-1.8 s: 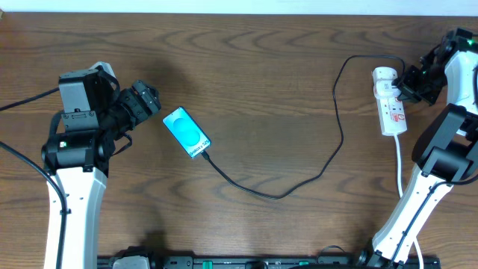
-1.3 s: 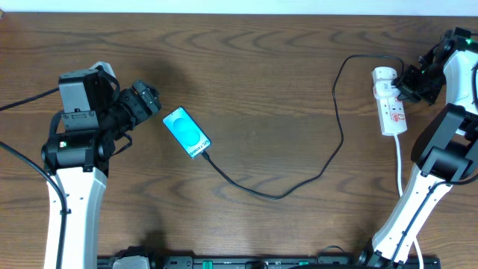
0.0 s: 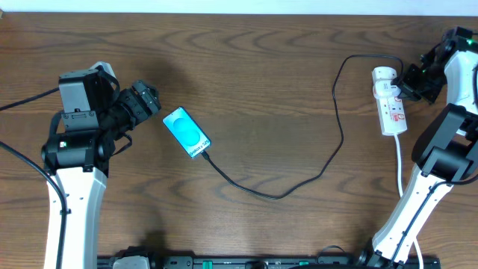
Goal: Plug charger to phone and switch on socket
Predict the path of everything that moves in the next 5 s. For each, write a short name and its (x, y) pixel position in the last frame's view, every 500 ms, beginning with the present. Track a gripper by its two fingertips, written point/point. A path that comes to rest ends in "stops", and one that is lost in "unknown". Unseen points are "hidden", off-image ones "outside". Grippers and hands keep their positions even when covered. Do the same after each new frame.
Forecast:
robot's right gripper: (397, 95)/(397, 95) (397, 94)/(397, 94) (397, 94)/(397, 94) (396, 96)/(396, 96) (388, 102)/(388, 102) (388, 103)/(388, 103) (392, 100)/(392, 100) (398, 92)/(398, 92) (408, 87)/(411, 89) (405, 87)/(417, 96) (400, 85)/(427, 102)

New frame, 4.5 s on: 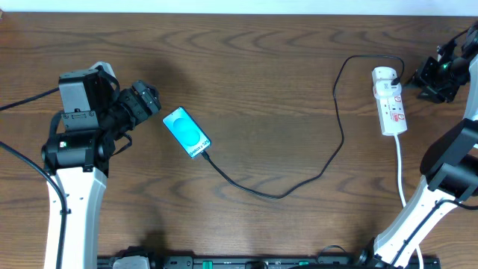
robot's right gripper: (405, 87)/(417, 96) (400, 85)/(427, 102) (405, 91)/(434, 114) (423, 100)/(450, 126) (411, 103)/(435, 129) (409, 101)/(432, 127) (408, 101)/(432, 126) (409, 100)/(433, 124) (408, 98)/(433, 119) (397, 81)/(416, 102) (395, 80)/(413, 100)

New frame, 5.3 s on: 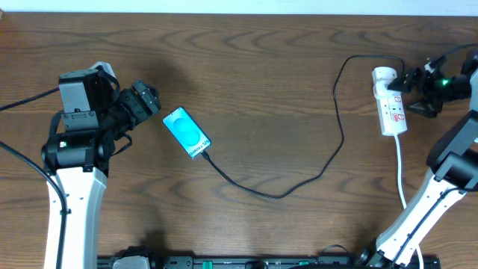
robot's right gripper: (388, 90)/(404, 108) (385, 95)/(402, 110) (391, 88)/(408, 102) (389, 89)/(406, 100) (386, 87)/(403, 97) (387, 87)/(404, 97) (393, 89)/(410, 99) (388, 89)/(403, 99) (385, 88)/(400, 98) stops

